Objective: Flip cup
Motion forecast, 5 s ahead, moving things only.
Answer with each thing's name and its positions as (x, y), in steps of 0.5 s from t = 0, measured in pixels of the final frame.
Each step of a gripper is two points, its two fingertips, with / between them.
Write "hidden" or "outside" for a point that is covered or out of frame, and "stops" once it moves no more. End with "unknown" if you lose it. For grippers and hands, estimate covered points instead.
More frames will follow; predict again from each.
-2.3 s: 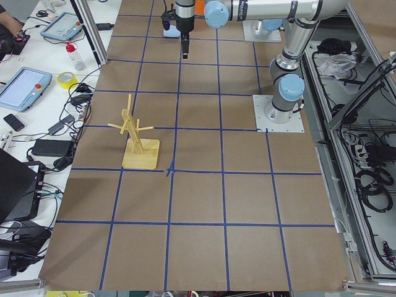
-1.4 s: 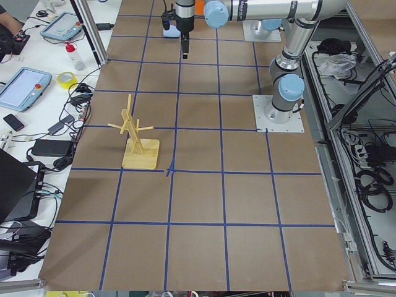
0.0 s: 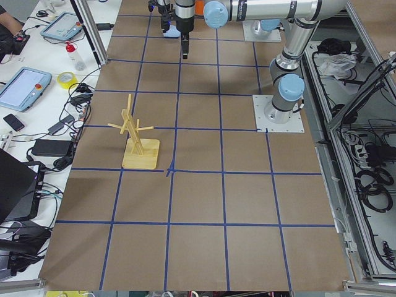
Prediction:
light blue cup: (172, 32) (172, 32) (172, 32) (172, 34) (172, 42) (172, 49) (173, 56) (175, 61) (176, 64) stops
robot's right gripper: (166, 34)/(168, 26) (167, 36)/(168, 28) (168, 37)/(169, 29) (165, 35)/(166, 28) (169, 50)/(166, 43) (176, 60)/(170, 53) (180, 61)/(169, 57) (182, 67)/(170, 64) (184, 69)/(172, 67) (184, 69)/(171, 68) (183, 68)/(169, 65)

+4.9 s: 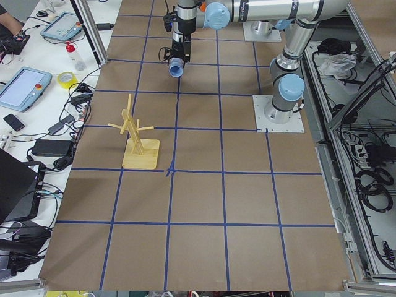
light blue cup: (176, 67) (176, 67) (176, 67) (176, 67) (176, 67) (176, 67) (176, 67) (173, 65) (169, 62) (164, 68) (156, 81)
robot's left gripper: (187, 60)/(186, 49) (186, 60)/(186, 49) (183, 63)/(183, 51) (172, 63)/(170, 48) (170, 72)/(168, 57) (172, 73)/(170, 58) (176, 71)/(172, 56) (176, 65)/(174, 59) (169, 58)/(169, 57) (164, 60)/(164, 59) (153, 76)/(153, 75)
robot's right gripper: (184, 69)/(170, 66) (180, 55)/(166, 53) (179, 27)/(166, 22) (182, 5)/outside outside outside outside stops

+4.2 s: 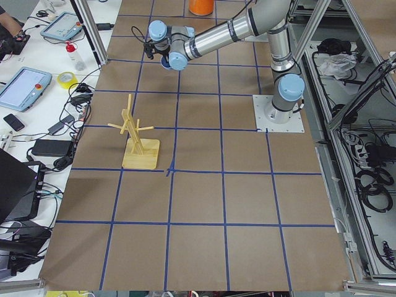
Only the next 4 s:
light blue cup: (168, 61) (160, 74) (152, 87) (145, 100) stops
robot's left gripper: (167, 58)/(166, 57) (159, 65)/(159, 64) (148, 85)/(148, 84) (145, 94)/(145, 93) (147, 96)/(148, 92) (152, 86)/(153, 75) (165, 62)/(166, 50) (179, 53)/(179, 40) (187, 52)/(186, 39)

